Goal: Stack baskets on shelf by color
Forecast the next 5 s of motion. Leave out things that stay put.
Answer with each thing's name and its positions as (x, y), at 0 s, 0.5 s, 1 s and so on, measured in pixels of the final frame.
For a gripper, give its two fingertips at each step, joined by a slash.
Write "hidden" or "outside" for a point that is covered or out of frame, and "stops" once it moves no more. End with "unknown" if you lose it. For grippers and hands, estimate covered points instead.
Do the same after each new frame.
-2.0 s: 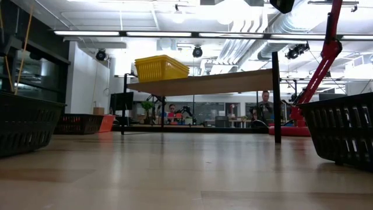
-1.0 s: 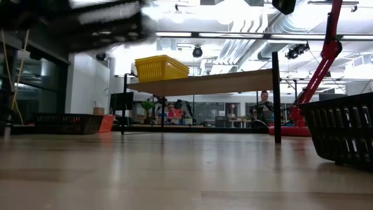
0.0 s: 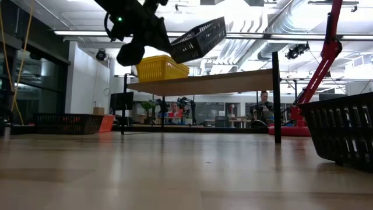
black plastic basket: (198, 41) (198, 46) (199, 51) (202, 65) (204, 65) (204, 65) (203, 65) (203, 65) stops
robot's left gripper: (170, 51)/(170, 51) (174, 62)/(174, 62) (173, 63)/(173, 62) (172, 66)/(174, 61) (179, 59)/(183, 49) (179, 13)/(183, 0) outside outside outside stops
robot's right gripper: outside outside outside outside outside outside outside (241, 66)/(242, 66) (228, 73)/(228, 73) (236, 73)/(236, 73) (280, 17)/(280, 17)

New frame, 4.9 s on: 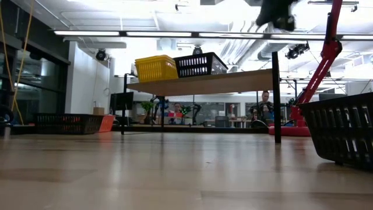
black plastic basket: (358, 131) (358, 131) (358, 131) (353, 115) (338, 75) (303, 41) (236, 16) (210, 14) (209, 29) (209, 43) (209, 45)
robot's right gripper: (258, 26)/(258, 26) outside outside outside outside (307, 11)/(307, 11) outside (212, 23)/(212, 23) (213, 38)/(213, 38) (216, 41)/(216, 41) (216, 43)/(216, 43)

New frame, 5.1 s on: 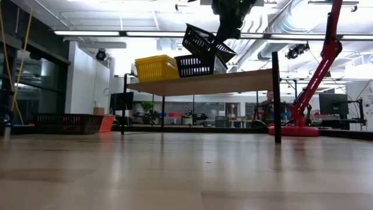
black plastic basket: (209, 46) (205, 63) stops
robot's right gripper: (216, 43)/(216, 43) (215, 41)/(216, 45) (224, 30)/(226, 36) (220, 39)/(221, 40) (213, 56)/(213, 56) (216, 62)/(216, 62) (232, 48)/(232, 48) (231, 65)/(231, 65) (230, 65)/(230, 65) (251, 27)/(251, 27) outside

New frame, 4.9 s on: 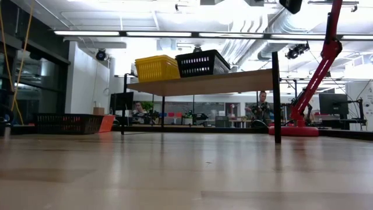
black plastic basket: (69, 124) (69, 124) (69, 124) (69, 124) (57, 118) (38, 109) (38, 34) (160, 0) (178, 15) (197, 31) (205, 38)
robot's left gripper: outside outside (65, 91)/(73, 89) (80, 111)/(85, 113) (80, 122)/(82, 125) (74, 104)/(74, 104) outside outside (187, 27)/(187, 27) (189, 30)/(189, 30) (185, 41)/(185, 41)
robot's right gripper: (254, 1)/(254, 1) (260, 9)/(260, 9) outside outside (259, 1)/(259, 1) stops

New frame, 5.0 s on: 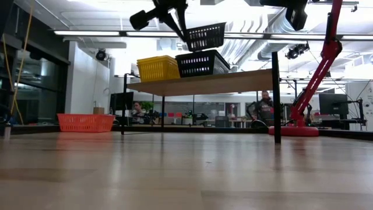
black plastic basket: (205, 38) (209, 41) (210, 41) (210, 41) (210, 41) (210, 41) (210, 41) (204, 44) (202, 52) stops
robot's left gripper: (185, 41)/(185, 41) (193, 38)/(191, 39) (197, 36)/(189, 41) (194, 35)/(186, 40) (181, 6)/(177, 10) outside outside (154, 3)/(154, 3) (153, 1)/(153, 1) outside outside
robot's right gripper: (260, 3)/(260, 3) (259, 4)/(259, 4) (259, 4)/(259, 4) (260, 4)/(260, 4) (256, 6)/(256, 6) (243, 35)/(243, 35) (236, 40)/(236, 40) (224, 41)/(224, 41) (210, 38)/(210, 38) (208, 26)/(208, 26) (197, 36)/(197, 36)

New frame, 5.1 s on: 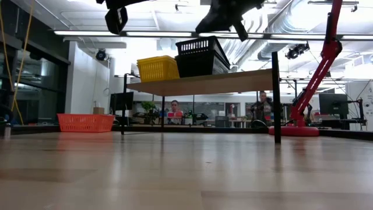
black plastic basket: (202, 54) (202, 61) stops
red plastic basket: hidden hidden hidden hidden hidden hidden hidden hidden hidden (260, 6) (249, 36)
robot's right gripper: (197, 33)/(197, 33) (200, 45)/(200, 45) (207, 4)/(207, 4) outside outside outside outside outside outside (265, 4)/(265, 4) (257, 33)/(257, 33)

